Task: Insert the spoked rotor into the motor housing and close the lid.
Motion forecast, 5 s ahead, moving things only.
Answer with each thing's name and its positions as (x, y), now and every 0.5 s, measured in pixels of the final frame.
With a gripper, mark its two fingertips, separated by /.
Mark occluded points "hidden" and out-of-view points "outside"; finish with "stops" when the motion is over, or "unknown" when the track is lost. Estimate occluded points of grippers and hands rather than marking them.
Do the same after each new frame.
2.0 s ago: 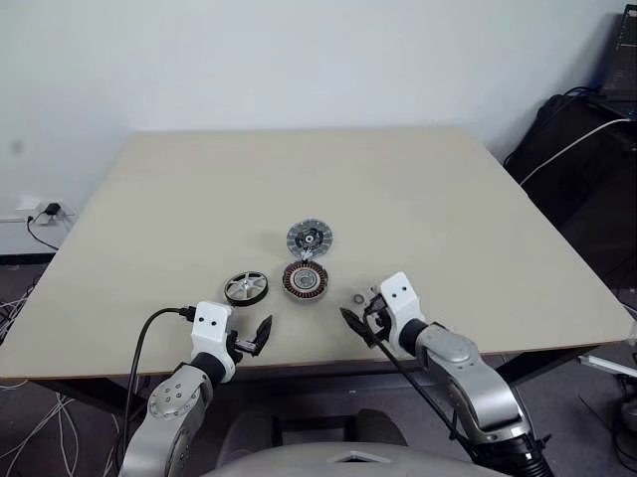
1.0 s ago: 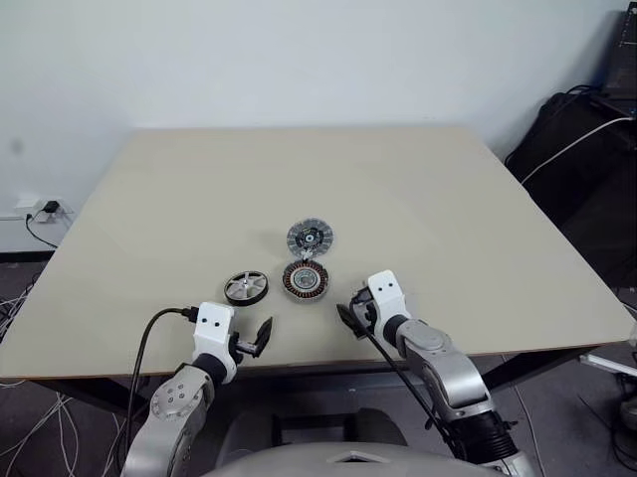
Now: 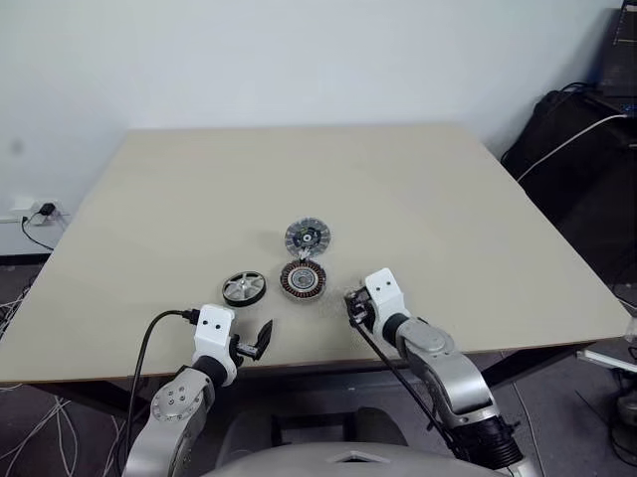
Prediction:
small metal ring: (350, 294) (307, 278) (302, 277) (301, 277) (301, 277) (301, 278) hidden hidden hidden hidden (300, 278)
left gripper: (272, 319)/(225, 314) (271, 318)/(225, 314) (269, 320)/(223, 315) (269, 320)/(223, 315) (269, 320)/(223, 315) (269, 320)/(223, 315) (269, 321)/(223, 316) (269, 321)/(223, 316) (269, 321)/(223, 316) (266, 315)/(221, 311) (261, 311)/(216, 308)
right gripper: (345, 297)/(354, 291) (304, 281)/(312, 275) (298, 280)/(306, 274) (297, 279)/(305, 273) (298, 280)/(305, 274) (300, 274)/(306, 270) (296, 278)/(302, 274) (292, 279)/(298, 275) (288, 278)/(294, 274) (290, 273)/(296, 269) (295, 279)/(301, 275)

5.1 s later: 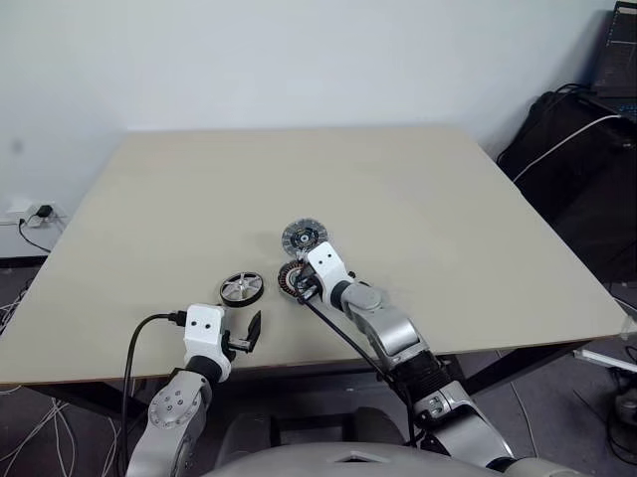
spoked rotor: (241, 289) (241, 289) (241, 289) (241, 289) (242, 289) (243, 289) (244, 288) (245, 286) (257, 273) (277, 261) (294, 268)
left gripper: (260, 310)/(215, 307) (261, 310)/(215, 307) (261, 311)/(215, 308) (261, 312)/(215, 308) (257, 302)/(221, 303) (249, 292)/(228, 297) (242, 281)/(234, 291) (249, 282)/(243, 292) (254, 278)/(252, 285) (273, 269)/(270, 276) (290, 274)/(287, 281)
right gripper: (297, 280)/(303, 276) (292, 275)/(298, 271) (300, 280)/(306, 276) (298, 281)/(304, 277) (304, 283)/(310, 278) (311, 282)/(317, 277) (318, 281)/(324, 276) (319, 281)/(325, 276) (322, 283)/(328, 278) (330, 290)/(336, 286) (343, 301)/(349, 297)

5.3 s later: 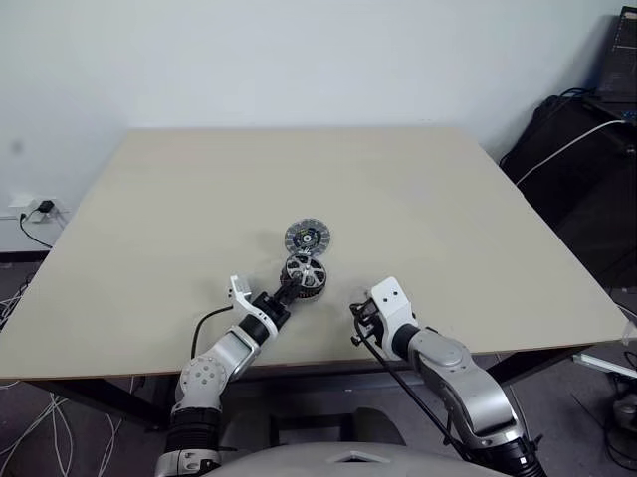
spoked rotor: (305, 272) (304, 277) (306, 280) (303, 281) (302, 280) (301, 281) (301, 280) (307, 279) (316, 278) (335, 283) (334, 289)
motor housing with copper coils: (303, 281) (303, 282) (304, 284) (303, 284) (302, 283) (301, 283) (301, 283) (307, 282) (315, 281) (333, 286) (333, 292)
round gray motor lid: (308, 238) (310, 240) (317, 242) (316, 242) (316, 242) (316, 241) (316, 241) (326, 244) (341, 249) (369, 259) (370, 269)
left gripper: (300, 277)/(297, 284) (299, 274)/(296, 281) (297, 267)/(295, 276) (284, 283)/(263, 289) (267, 293)/(241, 299) (261, 296)/(237, 303) (263, 295)/(239, 302) (265, 295)/(241, 303) (265, 297)/(242, 305) stops
right gripper: (350, 308)/(356, 304) (349, 306)/(355, 302) (347, 305)/(353, 301) (338, 292)/(344, 288) (312, 278)/(318, 274) (302, 281)/(308, 277) (301, 288)/(307, 282) (302, 288)/(307, 282) (307, 289)/(312, 283) (323, 294)/(328, 288) (346, 263)/(369, 257)

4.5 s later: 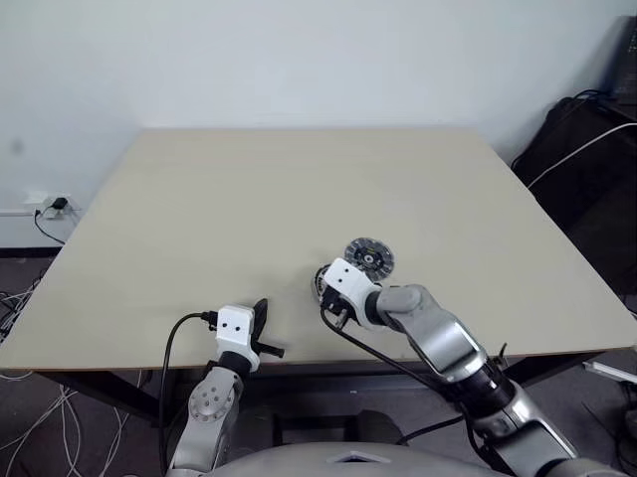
spoked rotor: (335, 283) (334, 289) (333, 295) (332, 299) (332, 299) (331, 299) hidden hidden hidden hidden hidden
motor housing with copper coils: (333, 286) (333, 292) (333, 298) stops
round gray motor lid: (369, 259) (370, 269) (370, 278) (370, 283) (369, 282) (351, 285) (335, 297) stops
right gripper: (323, 294)/(328, 288) (346, 263)/(369, 257) (369, 232)/(410, 225) (407, 238)/(463, 235) (376, 278)/(421, 266) (351, 286)/(380, 271) (329, 290)/(348, 276) (331, 287)/(341, 277) (329, 298)/(346, 279) (325, 306)/(348, 281) (325, 304)/(345, 282)

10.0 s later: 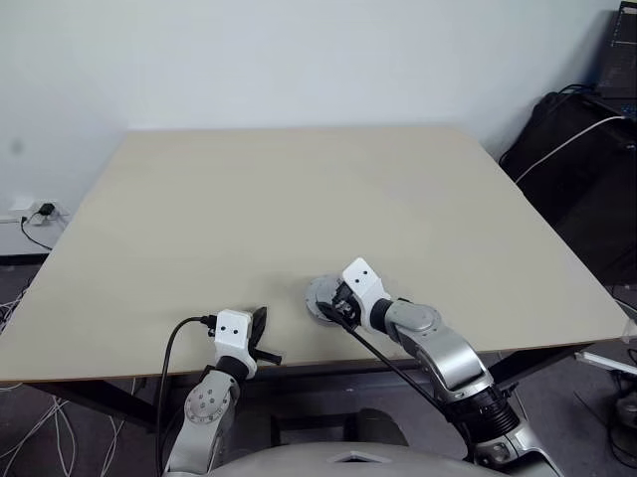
left gripper: (266, 307)/(241, 314) (266, 307)/(241, 314) (266, 307)/(241, 314) (280, 298)/(260, 304) (301, 293)/(287, 296) (321, 287)/(315, 289) (323, 290)/(316, 292) stops
right gripper: (316, 302)/(339, 283) (320, 304)/(343, 284) (325, 306)/(348, 285) (324, 305)/(347, 285) (322, 306)/(345, 286) (320, 306)/(343, 286) (329, 313)/(357, 291) (342, 321)/(374, 296) (348, 296)/(375, 296) (340, 295)/(352, 301) (341, 294)/(354, 311)

